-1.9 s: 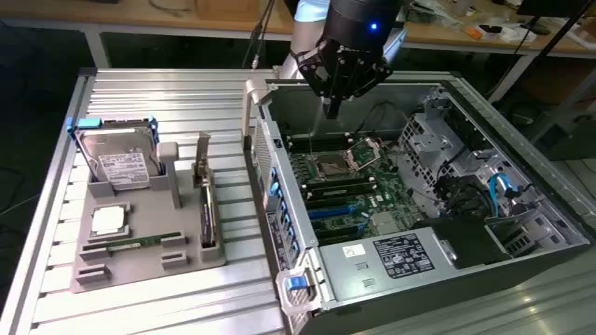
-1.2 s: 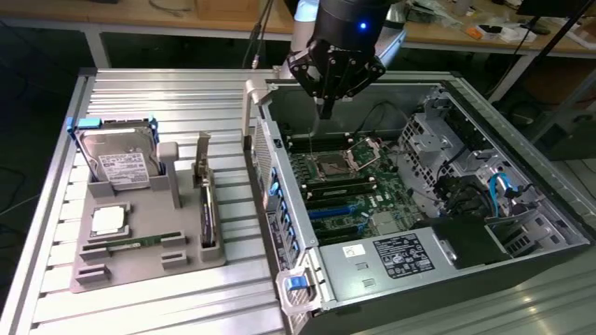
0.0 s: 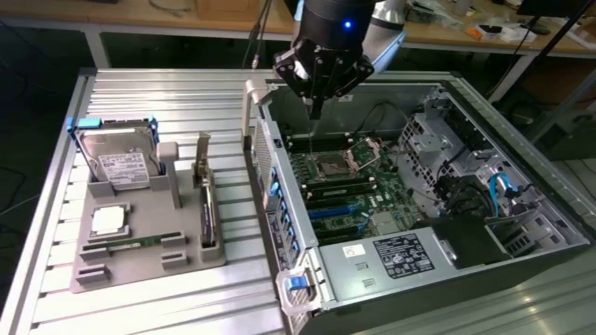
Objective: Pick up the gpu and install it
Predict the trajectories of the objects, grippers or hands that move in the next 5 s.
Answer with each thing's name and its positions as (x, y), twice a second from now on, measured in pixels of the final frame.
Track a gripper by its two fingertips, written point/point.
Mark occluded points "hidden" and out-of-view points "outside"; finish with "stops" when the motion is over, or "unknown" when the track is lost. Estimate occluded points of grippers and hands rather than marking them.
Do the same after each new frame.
gripper: (316, 114)/(316, 114) (305, 114)/(305, 115) (294, 115)/(294, 115) (283, 116)/(283, 116) (274, 116)/(274, 116) (265, 116)/(265, 116) (257, 117)/(256, 117) (249, 117)/(248, 117) (240, 118)/(240, 118) (230, 119)/(230, 119) (221, 119)/(220, 119)

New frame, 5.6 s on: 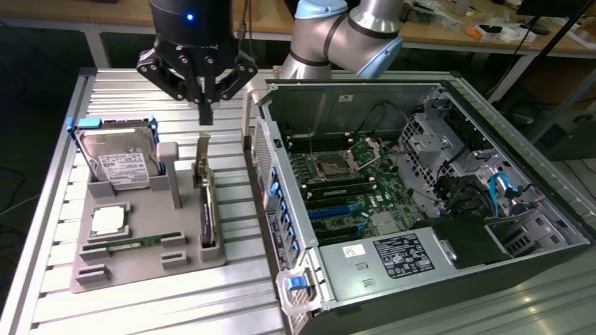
gripper: (209, 120)/(208, 120) (199, 121)/(198, 121) (189, 121)/(189, 121) (188, 121)/(188, 121) (188, 121)/(188, 121) (191, 121)/(185, 121) (198, 121)/(177, 121) (201, 121)/(174, 121) stops

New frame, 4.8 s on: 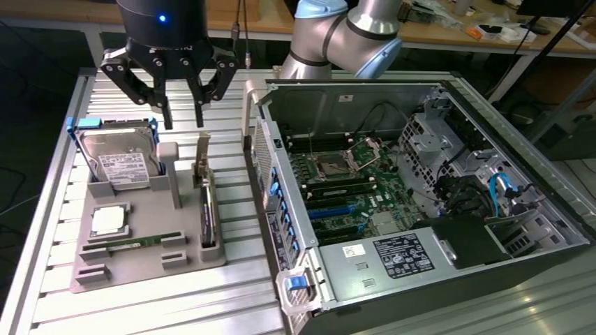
gripper: (200, 122)/(172, 124) (202, 122)/(169, 124) (203, 122)/(169, 125) (202, 124)/(169, 129) (203, 130)/(170, 135) (203, 137)/(171, 142) (205, 141)/(172, 146) (213, 143)/(181, 148) (216, 146)/(185, 150) (220, 149)/(189, 153) (220, 155)/(190, 159)

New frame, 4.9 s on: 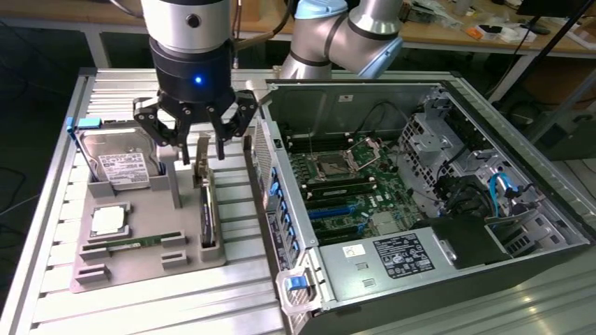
gripper: (220, 153)/(190, 158) (221, 159)/(191, 163) (221, 165)/(191, 169) (222, 173)/(192, 178) (225, 178)/(196, 183) (227, 182)/(198, 187) (226, 186)/(198, 191) (226, 189)/(198, 194) (222, 191)/(194, 196) (222, 194)/(195, 199) (222, 197)/(195, 201)

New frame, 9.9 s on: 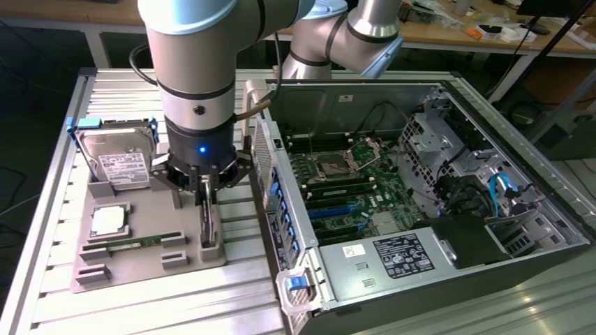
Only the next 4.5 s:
graphics card with metal bracket: (206, 196) (205, 193) (205, 189) (205, 186) (206, 183) (206, 179) (206, 175) (206, 169) (205, 159) (205, 150)
gripper: (216, 197)/(204, 199) (216, 194)/(204, 196) (216, 192)/(204, 193) (216, 188)/(204, 190) (216, 185)/(203, 186) (216, 181)/(203, 182) (216, 177)/(203, 179) (215, 172)/(203, 173) (215, 162)/(202, 164) (215, 151)/(201, 152)

